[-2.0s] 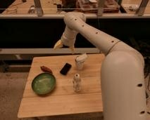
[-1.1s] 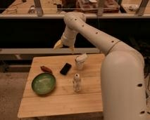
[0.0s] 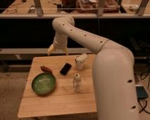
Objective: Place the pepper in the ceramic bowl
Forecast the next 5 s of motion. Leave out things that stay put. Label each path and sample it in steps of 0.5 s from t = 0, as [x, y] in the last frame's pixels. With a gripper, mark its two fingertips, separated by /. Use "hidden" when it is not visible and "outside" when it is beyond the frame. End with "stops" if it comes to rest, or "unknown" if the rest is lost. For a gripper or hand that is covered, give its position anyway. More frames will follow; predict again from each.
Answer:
robot's right gripper: [63, 56]/[47, 56] [60, 58]/[44, 60] [54, 61]/[38, 63] [50, 64]/[34, 67] [47, 64]/[32, 67] [50, 65]/[35, 68] [49, 66]/[35, 70] [49, 66]/[35, 70] [50, 66]/[35, 70] [50, 65]/[36, 68] [49, 64]/[35, 68]

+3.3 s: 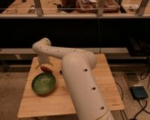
red pepper: [46, 70] [46, 70] [46, 70] [45, 70] [45, 70] [45, 70] [44, 70] stops
robot's right gripper: [49, 66]/[35, 70] [50, 66]/[35, 70] [49, 66]/[35, 70] [49, 65]/[35, 68] [48, 65]/[35, 70] [48, 68]/[35, 73] [46, 67]/[38, 70] [46, 68]/[40, 70] [47, 65]/[41, 68] [51, 64]/[41, 69] [48, 66]/[39, 71]

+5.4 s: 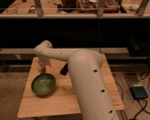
robot's right gripper: [48, 66]/[36, 72] [46, 63]/[32, 69] [42, 63]/[28, 69] [47, 64]/[33, 70] [45, 64]/[31, 69] [48, 64]/[35, 69] [48, 64]/[34, 69] [48, 65]/[35, 69] [48, 65]/[35, 69] [49, 65]/[35, 69] [51, 65]/[37, 69]

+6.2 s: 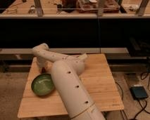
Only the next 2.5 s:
red pepper: [43, 70] [43, 69] [45, 67] [47, 69] [45, 76] [43, 79]
robot's right gripper: [43, 71]/[37, 73] [41, 71]/[39, 72] [44, 66]/[40, 68] [47, 68]/[41, 70] [46, 76]/[38, 79] [45, 76]/[33, 82]

